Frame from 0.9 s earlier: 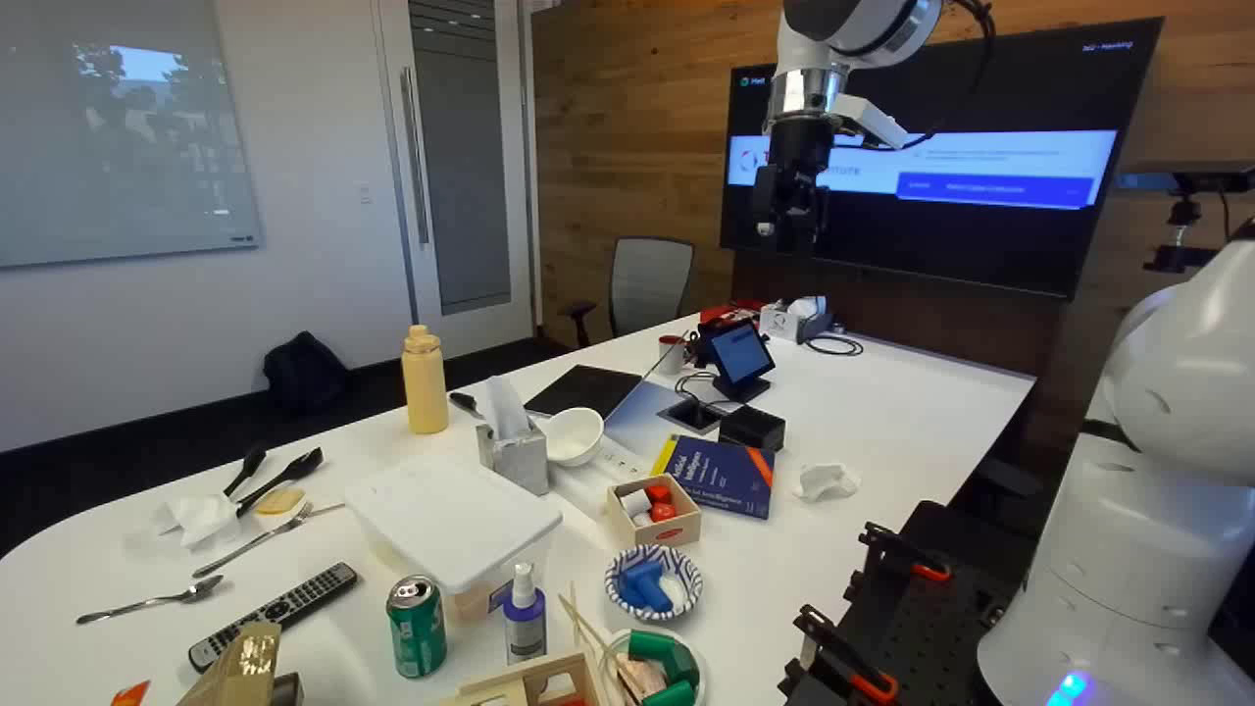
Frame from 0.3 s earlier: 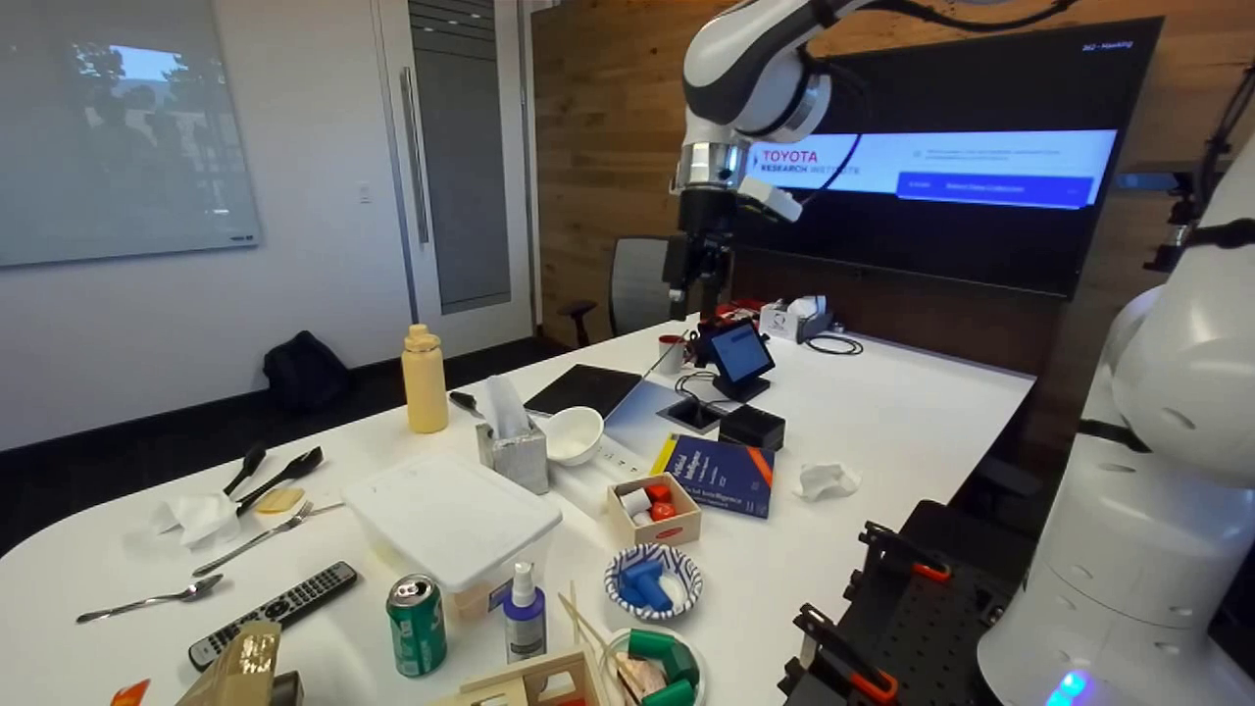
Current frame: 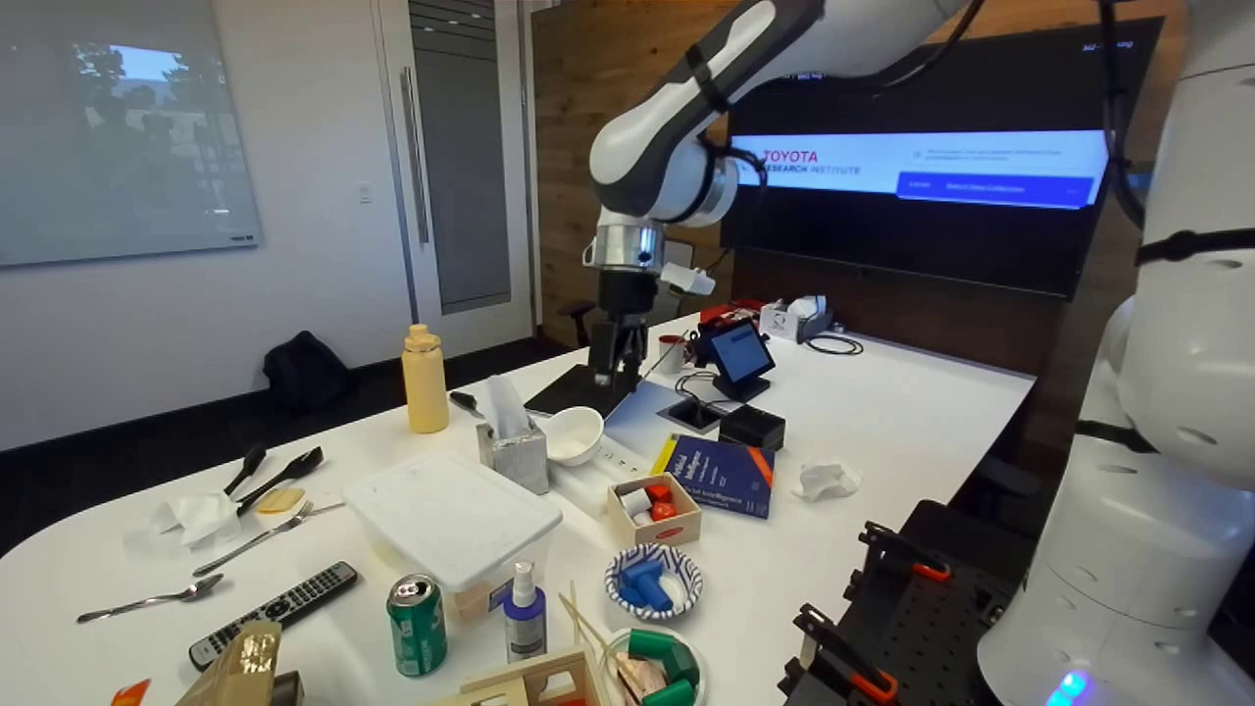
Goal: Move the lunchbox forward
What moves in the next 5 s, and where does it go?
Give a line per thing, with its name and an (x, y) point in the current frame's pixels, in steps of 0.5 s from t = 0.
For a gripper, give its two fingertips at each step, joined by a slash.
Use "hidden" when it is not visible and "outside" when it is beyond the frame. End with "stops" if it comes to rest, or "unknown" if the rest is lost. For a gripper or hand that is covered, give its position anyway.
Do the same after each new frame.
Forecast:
translucent lunchbox with white lid: (453, 529) (453, 529) (453, 529) (469, 531) (490, 529) (515, 532) (529, 533) stops
gripper: (629, 389)/(607, 400) (526, 471)/(500, 499) (501, 501)/(470, 532) (518, 504)/(487, 531) (545, 514)/(513, 540) (584, 511)/(552, 536) (607, 506)/(576, 530) (608, 506)/(576, 531) (605, 507)/(573, 531) (600, 499)/(569, 523) (583, 425)/(552, 446)

